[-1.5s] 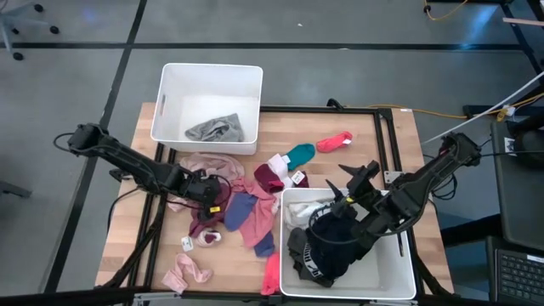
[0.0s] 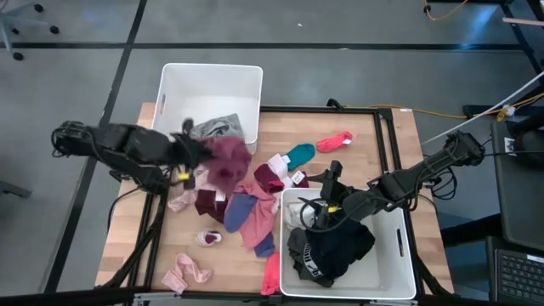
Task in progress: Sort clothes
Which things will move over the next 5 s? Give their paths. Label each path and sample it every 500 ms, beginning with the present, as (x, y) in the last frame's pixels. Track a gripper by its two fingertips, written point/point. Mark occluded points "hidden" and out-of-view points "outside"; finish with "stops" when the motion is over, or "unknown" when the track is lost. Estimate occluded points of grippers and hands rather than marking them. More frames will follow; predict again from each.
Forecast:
mauve underwear: (226, 162) (224, 143) (222, 124) (219, 105) (219, 118) stops
dark maroon underwear: (212, 204) (212, 204) (212, 204) (212, 204) (212, 204) (212, 204) (212, 204) (212, 204) (215, 203) (218, 186) (213, 125)
robot's left gripper: (221, 155)/(221, 155) (205, 87)/(206, 88) (209, 89)/(210, 90) (211, 95)/(215, 99) (215, 108)/(222, 120) (218, 166)/(218, 178) (213, 201)/(214, 212) (208, 197)/(209, 207) (211, 203)/(212, 204) (219, 187)/(219, 187) (204, 116)/(204, 117)

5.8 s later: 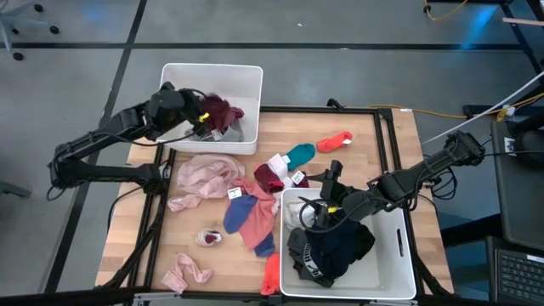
robot's left gripper: (200, 98)/(204, 102) (201, 110)/(206, 120) (199, 137)/(201, 147) stops
robot's right gripper: (299, 196)/(304, 178) (299, 196)/(304, 178) (298, 197)/(303, 178) (292, 194)/(297, 176) (267, 174)/(271, 156) (240, 172)/(244, 154) (234, 187)/(236, 170) (233, 192)/(235, 176) (229, 196)/(230, 180) (222, 193)/(225, 178) (238, 197)/(240, 183)

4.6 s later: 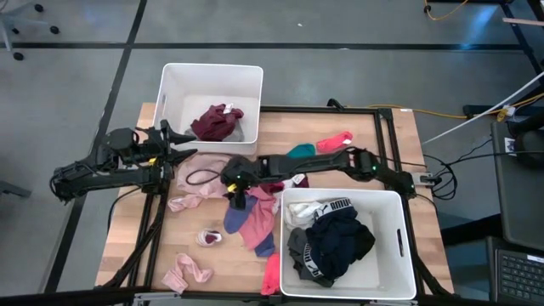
coral pink underwear: (255, 211) (255, 211) (256, 212) (256, 214) (253, 201) (245, 172) (233, 147) (240, 84) (242, 104) (243, 118) (237, 130)
robot's right gripper: (224, 196)/(226, 181) (243, 197)/(245, 182) (246, 196)/(248, 184) (245, 189)/(245, 188) (236, 180)/(236, 180) (232, 148)/(232, 148) (227, 109)/(228, 108) (237, 42)/(238, 41) (235, 80)/(236, 79) (233, 103)/(234, 101) (231, 109)/(237, 95)

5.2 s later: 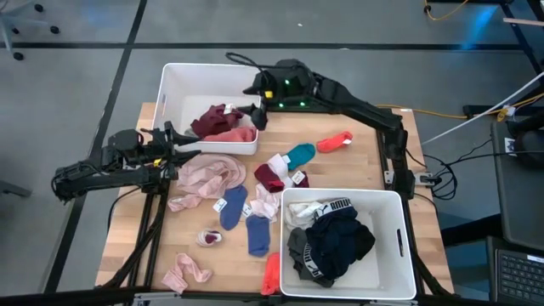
light pink underwear: (208, 178) (208, 178) (208, 178) (208, 178) (208, 179) (209, 179) (215, 180) (226, 182) (238, 182) (229, 151) (215, 102)
robot's left gripper: (200, 141)/(202, 151) (203, 142)/(205, 152) (218, 149)/(220, 158) (215, 163)/(216, 173) (215, 174)/(219, 182) (214, 172)/(220, 179) (218, 179)/(221, 183) (227, 184)/(227, 184) (233, 177)/(233, 177) (221, 145)/(221, 146) (201, 94)/(201, 95)
robot's right gripper: (237, 110)/(243, 94) (276, 151)/(280, 129) (305, 178)/(310, 158) (319, 210)/(320, 190) (319, 223)/(319, 202) stops

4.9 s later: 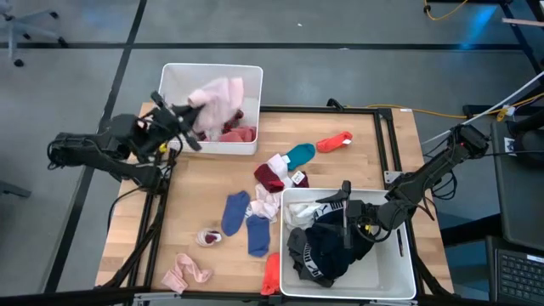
light pink underwear: (216, 105) (210, 94) (210, 103) (210, 113) (210, 118) stops
pinkish white underwear: (272, 189) (272, 189) (272, 189) (272, 189) (272, 189) (272, 189) (272, 189) (272, 189) (273, 187) (271, 190) (255, 167)
robot's left gripper: (204, 102)/(204, 103) (201, 91)/(202, 92) (206, 99)/(210, 102) (213, 106)/(220, 114) (234, 147)/(234, 158) (246, 176)/(245, 188) (261, 200)/(259, 211) (271, 200)/(270, 210) (271, 201)/(270, 203) (269, 200)/(269, 200) (260, 185)/(260, 187)

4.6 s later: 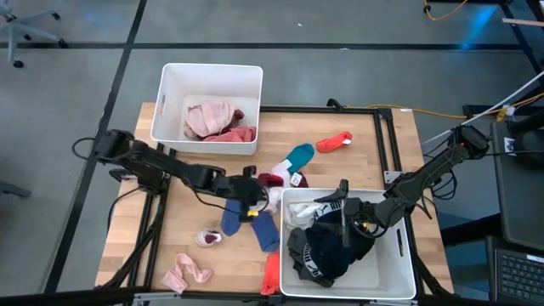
pinkish white underwear: (270, 191) (251, 161) (232, 130) (219, 107) (220, 108) (227, 118) stops
robot's left gripper: (267, 197)/(267, 198) (258, 180)/(258, 181) (231, 138)/(232, 139) (212, 97)/(213, 98) (213, 100)/(214, 101) (218, 109)/(225, 116) (239, 131)/(240, 144) (255, 173)/(254, 186) (244, 198)/(243, 210) (240, 198)/(240, 207) (239, 201)/(239, 202)

